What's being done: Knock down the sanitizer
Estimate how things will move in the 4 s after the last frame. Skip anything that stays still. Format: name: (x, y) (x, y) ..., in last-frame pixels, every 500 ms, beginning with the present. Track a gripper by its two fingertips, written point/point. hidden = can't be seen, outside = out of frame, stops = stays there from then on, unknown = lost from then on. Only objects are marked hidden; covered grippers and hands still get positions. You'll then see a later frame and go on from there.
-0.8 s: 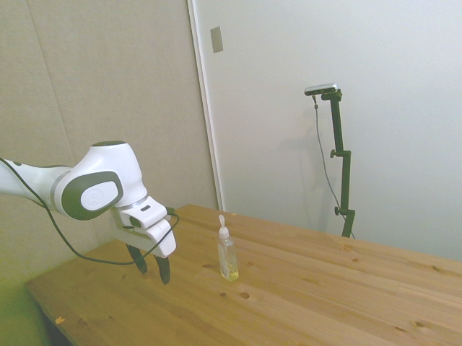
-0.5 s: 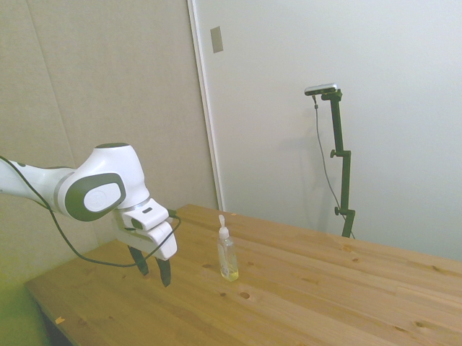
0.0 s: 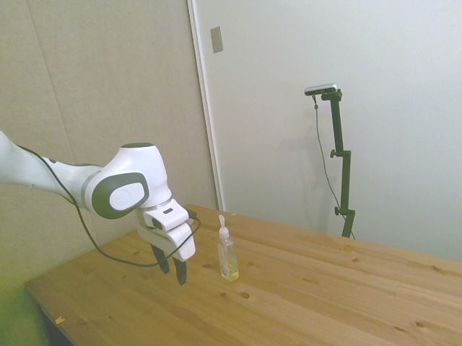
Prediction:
clear sanitizer pump bottle: (227, 253) (227, 253) (227, 253) (227, 253) (237, 254) (248, 256) (257, 257) stops
gripper: (183, 280)/(166, 268) (195, 272)/(186, 266) (200, 263)/(198, 262) (211, 259)/(211, 259) (227, 244)/(227, 244) (251, 244)/(251, 244) (253, 244)/(253, 244) (241, 241)/(236, 239) (227, 249)/(215, 242)

